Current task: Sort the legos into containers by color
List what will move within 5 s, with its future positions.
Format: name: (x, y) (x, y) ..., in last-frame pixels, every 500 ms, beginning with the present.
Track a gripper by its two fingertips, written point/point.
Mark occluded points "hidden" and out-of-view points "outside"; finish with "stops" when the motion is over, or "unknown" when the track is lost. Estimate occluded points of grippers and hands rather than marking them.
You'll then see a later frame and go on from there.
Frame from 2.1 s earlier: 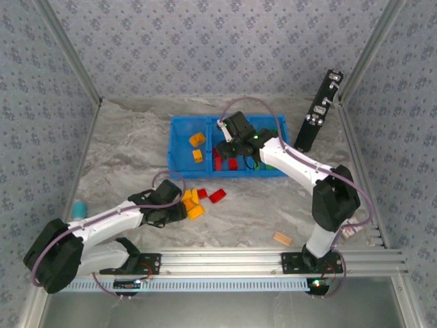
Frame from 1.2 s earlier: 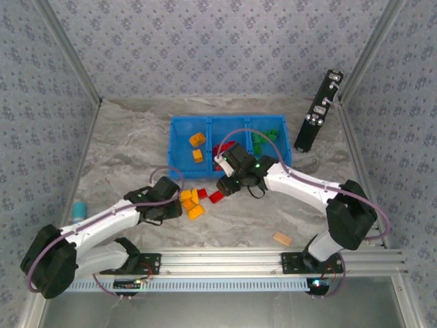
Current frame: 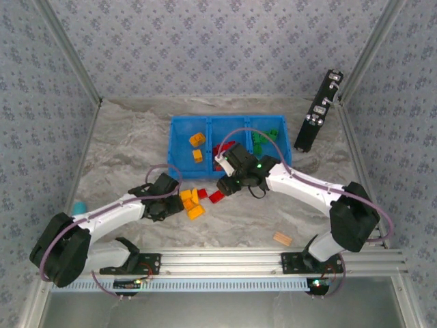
robot's left gripper: (163, 213)/(178, 207) (163, 214)/(173, 209) (163, 208)/(170, 205) (183, 159)/(190, 157) (193, 144)/(200, 143) (193, 141)/(203, 138) (195, 133)/(207, 131) (177, 142)/(191, 141) (163, 151)/(177, 150) (155, 153)/(170, 152) (153, 154)/(169, 153)
robot's right gripper: (222, 186)/(233, 178) (224, 187)/(234, 178) (225, 191)/(235, 182) (221, 218)/(228, 202) (214, 218)/(212, 196) (220, 210)/(217, 189) (219, 208)/(217, 196) (219, 199)/(218, 191) (226, 160)/(228, 153) (225, 160)/(228, 145) (211, 195)/(207, 179)

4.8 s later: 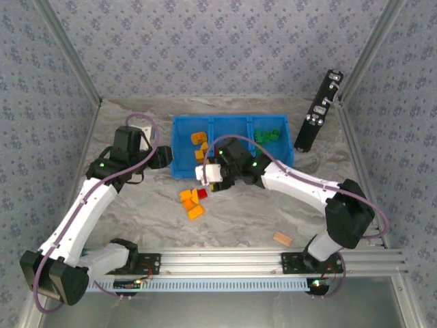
small red lego brick: (202, 193) hidden hidden (202, 196) (207, 190) (215, 177) (223, 165) (227, 161) (227, 165) (227, 165) hidden
robot's left gripper: (154, 154)/(169, 153) (152, 155)/(167, 153) (143, 156)/(159, 154) (144, 157)/(159, 154) (155, 188)/(170, 185) (170, 198)/(184, 195) (173, 194)/(191, 190) (177, 194)/(193, 191) (172, 200)/(188, 197) (171, 201)/(184, 198) (166, 196)/(176, 194)
robot's right gripper: (211, 183)/(209, 166) (208, 204)/(202, 189) (203, 200)/(197, 185) (205, 201)/(201, 190) (208, 199)/(206, 193) (224, 167)/(224, 160) (230, 156)/(233, 145) (229, 155)/(232, 141) (229, 154)/(233, 138) (229, 157)/(232, 141) (215, 163)/(229, 141)

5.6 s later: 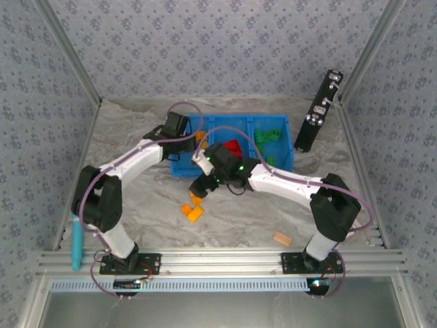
curved orange lego piece: (196, 197) hidden hidden hidden hidden hidden (194, 164) stops
robot's left gripper: (182, 144)/(191, 143) (186, 144)/(199, 142) (180, 119)/(196, 117) (152, 140)/(170, 138) (147, 191)/(162, 186) (167, 217)/(182, 210) (173, 215)/(188, 207) (176, 213)/(190, 207) (180, 210)/(187, 207) (188, 200)/(193, 198) (191, 144)/(197, 142)
robot's right gripper: (194, 186)/(209, 170) (188, 201)/(204, 188) (192, 196)/(202, 190) (197, 196)/(203, 192) (188, 153)/(194, 150) (188, 152)/(199, 145) (194, 152)/(207, 143) (210, 153)/(224, 143) (223, 149)/(238, 140) (229, 151)/(244, 142) (220, 204)/(231, 187)

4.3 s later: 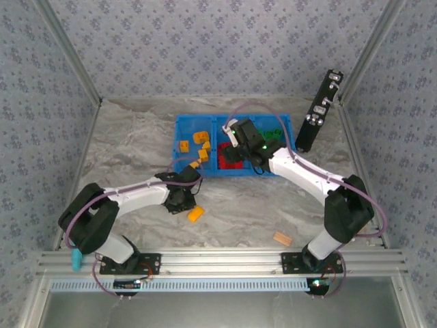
long orange lego brick: (195, 214) (195, 214) (195, 214) (195, 214) hidden hidden (195, 213) (190, 188) hidden hidden (190, 159)
robot's left gripper: (182, 208)/(188, 206) (189, 164)/(195, 162) (197, 141)/(202, 140) (192, 138)/(205, 137) (154, 122)/(171, 119) (122, 151)/(142, 147) (122, 158)/(142, 154) (124, 173)/(144, 168) (131, 185)/(149, 178) (125, 188)/(144, 179) (110, 180)/(133, 173)
robot's right gripper: (227, 151)/(242, 141) (230, 180)/(245, 168) (213, 228)/(217, 204) (207, 232)/(201, 208) (197, 228)/(188, 207) (199, 225)/(191, 210) (195, 214)/(192, 208) (189, 192)/(188, 186) (190, 159)/(189, 153) (193, 167)/(190, 144) (218, 164)/(225, 137)

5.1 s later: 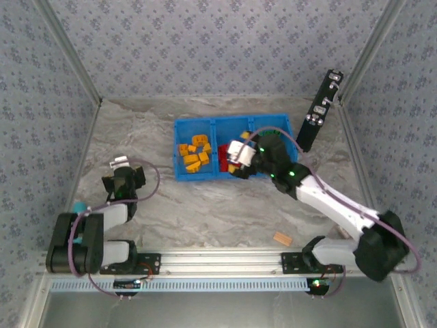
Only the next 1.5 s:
robot's left gripper: (111, 176)/(134, 169) (118, 161)/(141, 157) stops
robot's right gripper: (231, 164)/(242, 139) (294, 163)/(319, 163) (294, 155)/(317, 157) (290, 155)/(313, 156)

